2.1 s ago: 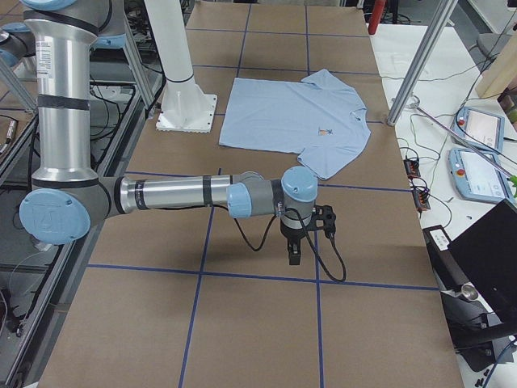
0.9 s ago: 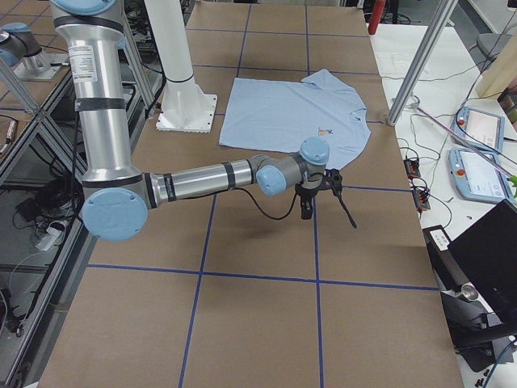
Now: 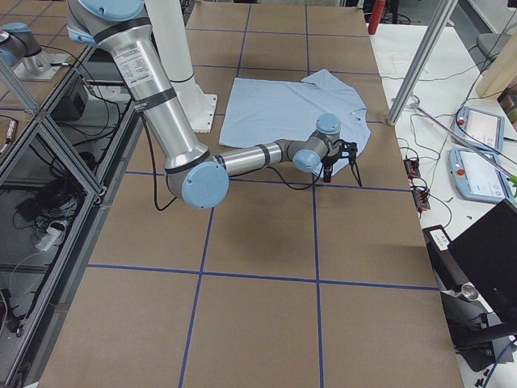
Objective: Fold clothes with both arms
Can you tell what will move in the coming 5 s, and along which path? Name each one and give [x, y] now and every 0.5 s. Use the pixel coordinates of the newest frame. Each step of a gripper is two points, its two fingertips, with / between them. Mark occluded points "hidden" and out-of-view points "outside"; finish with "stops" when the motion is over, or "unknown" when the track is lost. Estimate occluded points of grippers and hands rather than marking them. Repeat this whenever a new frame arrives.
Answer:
robot's left gripper: outside outside outside outside outside outside outside [314, 17]/[313, 21] [315, 48]/[315, 51] [317, 60]/[318, 65] [321, 66]/[322, 71]
robot's right gripper: [329, 165]/[328, 182] [328, 169]/[327, 182] [328, 174]/[328, 175] [327, 150]/[327, 150] [326, 131]/[326, 131] [331, 127]/[331, 127] [333, 111]/[331, 121] [324, 102]/[320, 119] [316, 105]/[312, 123] [312, 108]/[309, 126] [313, 110]/[309, 129]

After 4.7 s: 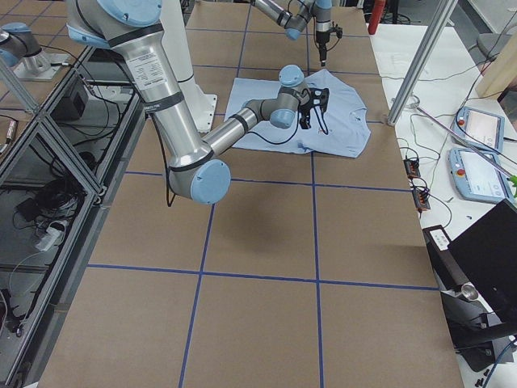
robot's left gripper: [320, 63]/[321, 68] [321, 67]/[322, 72] [321, 69]/[322, 74] [323, 72]/[323, 73] [324, 73]/[324, 73] [325, 70]/[325, 73] [326, 68]/[327, 73] [325, 70]/[326, 74] [326, 72]/[326, 73] [326, 75]/[327, 75] [324, 89]/[324, 89]

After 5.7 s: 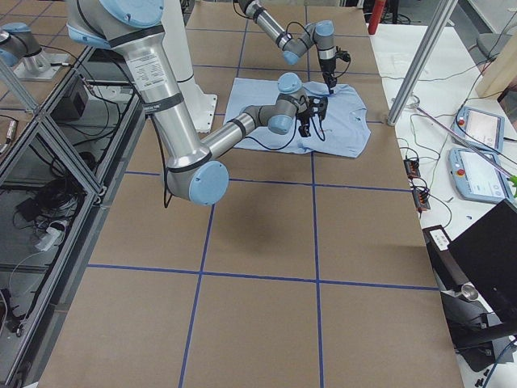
robot's left gripper: [330, 95]/[330, 95] [322, 86]/[326, 88] [304, 74]/[310, 74] [301, 73]/[307, 73] [300, 75]/[305, 75] [301, 75]/[306, 75] [301, 75]/[306, 75] [290, 75]/[294, 75] [253, 76]/[256, 80] [241, 77]/[245, 84] [239, 77]/[243, 85]
robot's right gripper: [313, 117]/[309, 135] [305, 118]/[301, 136] [265, 114]/[259, 130] [238, 124]/[227, 137] [228, 136]/[217, 147] [223, 139]/[215, 147] [219, 143]/[219, 143] [221, 140]/[221, 140] [222, 138]/[222, 138] stops

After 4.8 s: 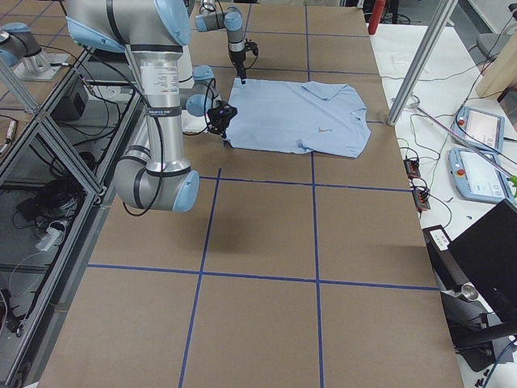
light blue t-shirt: [295, 118] [295, 118] [295, 118] [295, 118] [295, 118] [295, 117] [299, 117] [303, 117] [308, 116] [313, 116] [319, 116]
robot's left gripper: [240, 77]/[243, 85] [239, 77]/[242, 85] [237, 77]/[239, 84] [235, 77]/[237, 82] [234, 81]/[234, 81] [231, 79]/[231, 79] [224, 74]/[224, 74] [238, 67]/[239, 67] [270, 59]/[270, 59] [297, 60]/[298, 60] [316, 65]/[316, 65]
robot's right gripper: [225, 138]/[225, 138] [225, 138]/[225, 138] [225, 138]/[225, 138] [225, 138]/[225, 138] [225, 138]/[225, 138] [226, 137]/[225, 137] [219, 134]/[219, 134] [233, 128]/[233, 128] [268, 124]/[268, 124] [305, 130]/[305, 130] [330, 135]/[330, 135]

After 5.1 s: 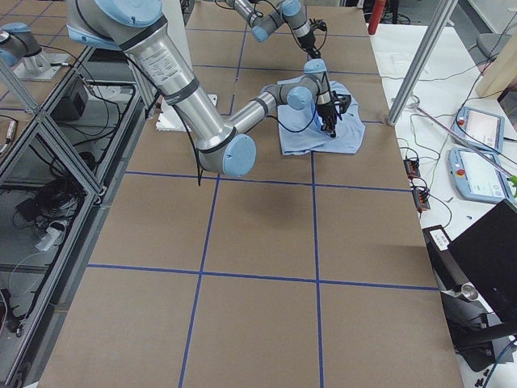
light blue t-shirt: [320, 116] [321, 117] [322, 117] [322, 117] [322, 117] [322, 117] [322, 117] [322, 117] [322, 117] [309, 122] [292, 128]
robot's left gripper: [319, 67]/[319, 67] [328, 71]/[328, 71] [331, 73]/[331, 73] [334, 72]/[334, 73] [334, 68]/[337, 70] [334, 66]/[337, 68] stops
robot's right gripper: [333, 137]/[333, 137] [341, 141]/[341, 141] [343, 142]/[343, 142] [345, 141]/[344, 142] [331, 133]/[328, 142] [302, 136]/[297, 146] [297, 145]/[291, 154] [293, 146]/[287, 155] [292, 149]/[289, 154] [293, 147]/[293, 148] [263, 143]/[263, 143]

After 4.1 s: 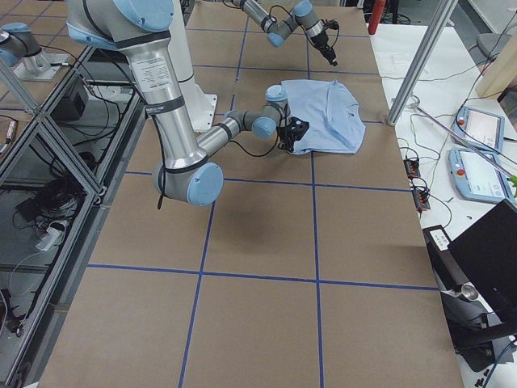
light blue t-shirt: [322, 117] [305, 123] [288, 129] [271, 134] [260, 136] [254, 137] stops
robot's left gripper: [332, 65]/[335, 67] [332, 65]/[335, 66] [330, 65]/[333, 66] [320, 70]/[323, 70] [306, 69]/[310, 68] [283, 73]/[287, 73] [262, 86]/[266, 88] [258, 92]/[262, 95] stops
robot's right gripper: [292, 151]/[291, 152] [291, 145]/[291, 145] [253, 141]/[252, 141] [207, 136]/[207, 136] [195, 131]/[192, 135] [232, 122]/[221, 135] [270, 125]/[261, 140] [276, 125]/[267, 141] stops

